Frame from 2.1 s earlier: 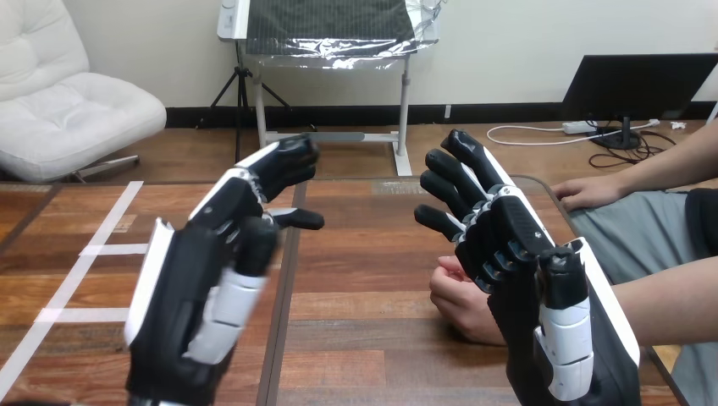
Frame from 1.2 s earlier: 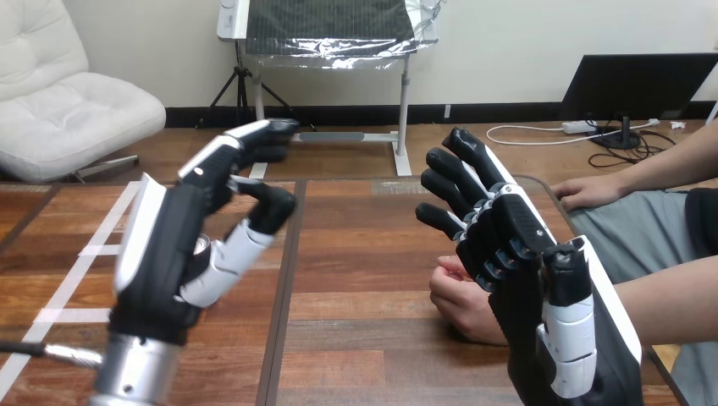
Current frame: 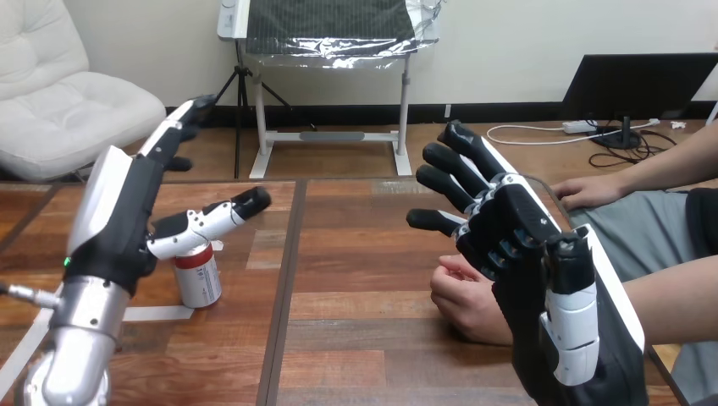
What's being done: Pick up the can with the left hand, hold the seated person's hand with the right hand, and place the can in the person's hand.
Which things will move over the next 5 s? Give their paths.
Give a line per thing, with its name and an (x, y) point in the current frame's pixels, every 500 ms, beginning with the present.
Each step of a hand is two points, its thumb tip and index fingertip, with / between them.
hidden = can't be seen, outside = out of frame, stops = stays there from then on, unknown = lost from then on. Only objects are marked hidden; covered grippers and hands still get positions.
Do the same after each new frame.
left robot hand: (267, 195)/(213, 99) (254, 201)/(193, 114) (250, 213)/(192, 135) (248, 225)/(192, 156) (244, 237)/(188, 169) (244, 245)/(186, 179) (241, 254)/(184, 191) (238, 268)/(183, 210) (236, 276)/(186, 223) (237, 276)/(193, 227) (239, 270)/(204, 225)

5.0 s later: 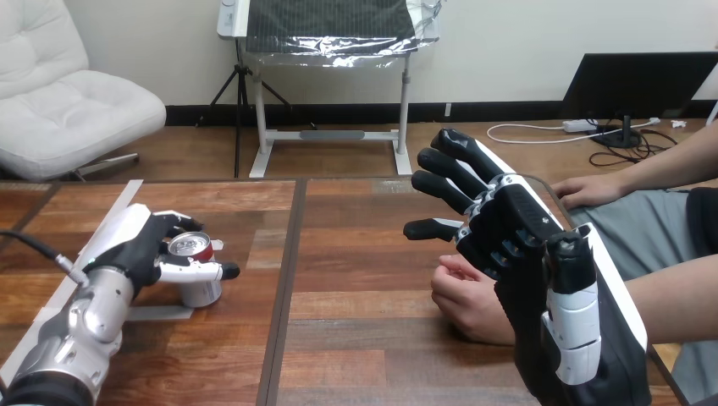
right robot hand: (570, 237)/(438, 135) (570, 237)/(438, 133) (572, 235)/(439, 131) (574, 233)/(441, 127) (575, 232)/(443, 125) stops

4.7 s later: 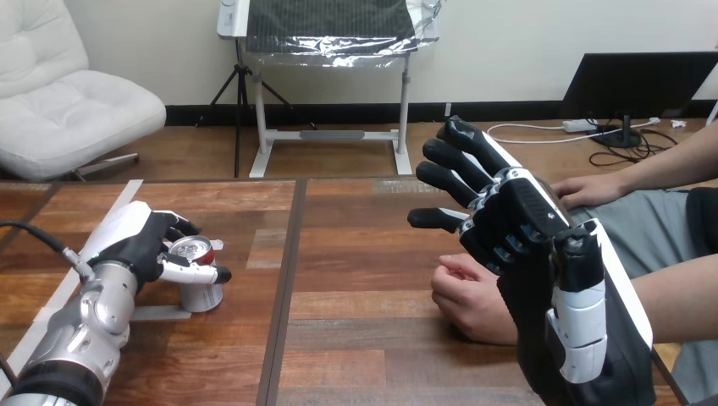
red and silver can: (197, 274) (197, 274) (197, 274) (194, 273) (192, 273) (191, 273) (191, 274) (190, 272) (193, 265) (203, 244) (216, 222)
left robot hand: (230, 275)/(199, 231) (224, 279)/(197, 234) (221, 282)/(197, 234) (216, 285)/(195, 234) (214, 287)/(192, 235) (213, 288)/(190, 236) (213, 288)/(189, 237) (214, 287)/(188, 235) (218, 279)/(189, 228) (227, 259)/(196, 207) (241, 237)/(209, 183)
right robot hand: (577, 232)/(444, 122) (577, 232)/(444, 121) (577, 232)/(445, 121) (577, 232)/(445, 121) (577, 232)/(447, 120) (579, 231)/(450, 119) (580, 230)/(452, 118) (580, 230)/(453, 117) (581, 229)/(457, 115) (564, 220)/(462, 111) (540, 212)/(471, 113)

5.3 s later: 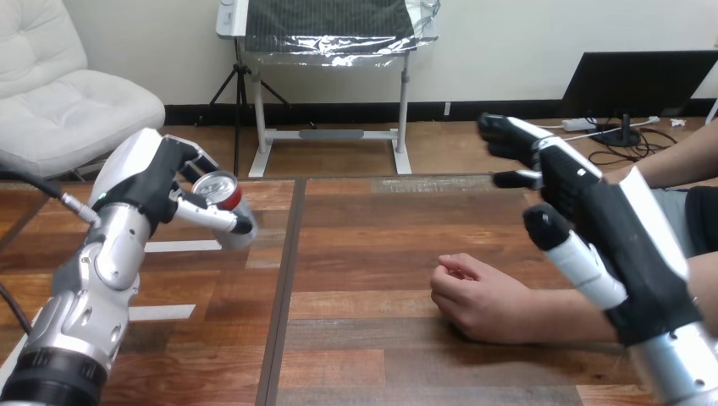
red and silver can: (226, 211) (240, 207) (252, 203) (260, 189) (261, 168) (261, 156) stops
left robot hand: (251, 227)/(219, 172) (266, 224)/(234, 166) (278, 221)/(248, 162) (286, 208)/(256, 145) (288, 189)/(257, 123) (289, 178)/(258, 109) stops
right robot hand: (531, 212)/(480, 120) (520, 218)/(503, 131) (518, 244)/(522, 151) (526, 271)/(532, 173) (536, 292)/(534, 194) (544, 317)/(535, 221) (552, 345)/(533, 251) (559, 365)/(529, 266) (562, 376)/(530, 276) (571, 385)/(535, 286) (576, 382)/(540, 288)

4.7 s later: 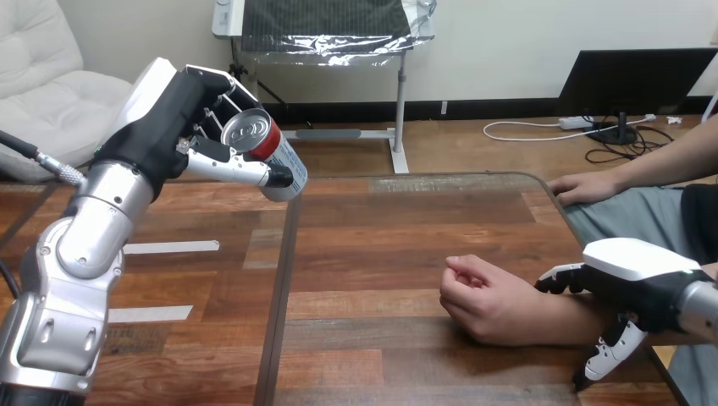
red and silver can: (265, 155) (266, 155) (267, 155) (265, 155) (264, 154) (264, 154) (265, 154) (268, 155) (279, 165) (295, 188) (311, 213)
left robot hand: (293, 177)/(261, 109) (294, 177)/(263, 109) (295, 177)/(263, 109) (293, 177)/(262, 108) (292, 176)/(261, 107) (292, 176)/(260, 107) (293, 176)/(261, 107) (296, 178)/(265, 109) (305, 186)/(276, 120) (319, 208)/(292, 144) (333, 232)/(309, 172)
right robot hand: (574, 386)/(537, 287) (577, 379)/(542, 288) (574, 373)/(542, 288) (570, 363)/(542, 288) (563, 353)/(543, 282) (558, 348)/(542, 276) (556, 349)/(542, 273) (554, 350)/(541, 271) (547, 340)/(536, 259) (536, 325)/(528, 245) (524, 308)/(518, 232)
human hand on the left: (448, 260)/(454, 275) (449, 259)/(455, 274) (446, 258)/(453, 273) (444, 261)/(450, 275) (440, 260)/(447, 274) (436, 258)/(444, 273) (438, 250)/(439, 267) (447, 241)/(416, 269) (451, 225)/(394, 267) (445, 206)/(375, 263) (435, 188)/(356, 260)

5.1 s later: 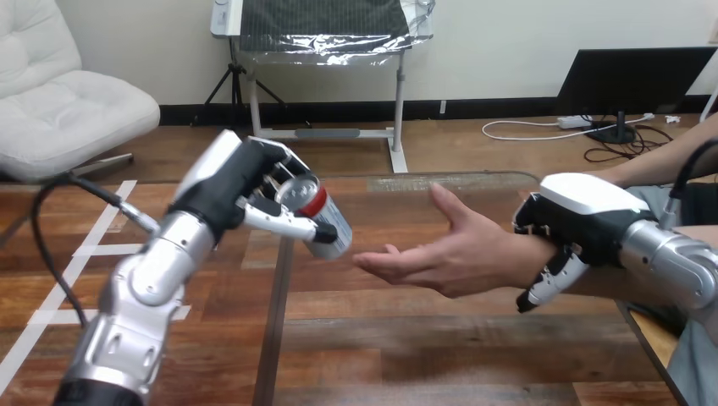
red and silver can: (314, 216) (330, 224) (343, 223) (362, 223) (378, 216) (385, 208) (392, 199) (400, 195) (406, 193) (415, 191) (425, 194)
left robot hand: (337, 234)/(312, 174) (351, 241)/(327, 182) (365, 238)/(341, 183) (383, 239)/(359, 183) (401, 234)/(377, 179) (407, 226)/(383, 170) (414, 217)/(392, 161) (426, 206)/(404, 152) (439, 193)/(417, 144) (454, 177)/(430, 136) (470, 162)/(443, 133)
right robot hand: (521, 306)/(516, 231) (512, 304)/(509, 229) (504, 302)/(501, 231) (494, 298)/(491, 230) (484, 293)/(480, 228) (482, 289)/(481, 225) (481, 285)/(483, 223) (474, 282)/(481, 218) (463, 278)/(476, 210) (450, 273)/(472, 201) (439, 271)/(474, 195)
human hand on the left: (432, 185)/(353, 259) (420, 184)/(344, 272) (406, 191)/(338, 282) (396, 184)/(334, 261) (390, 174)/(352, 237) (398, 167)/(358, 227) (407, 158)/(364, 218) (417, 152)/(370, 213) (427, 150)/(376, 208) (437, 148)/(384, 203) (454, 155)/(394, 202)

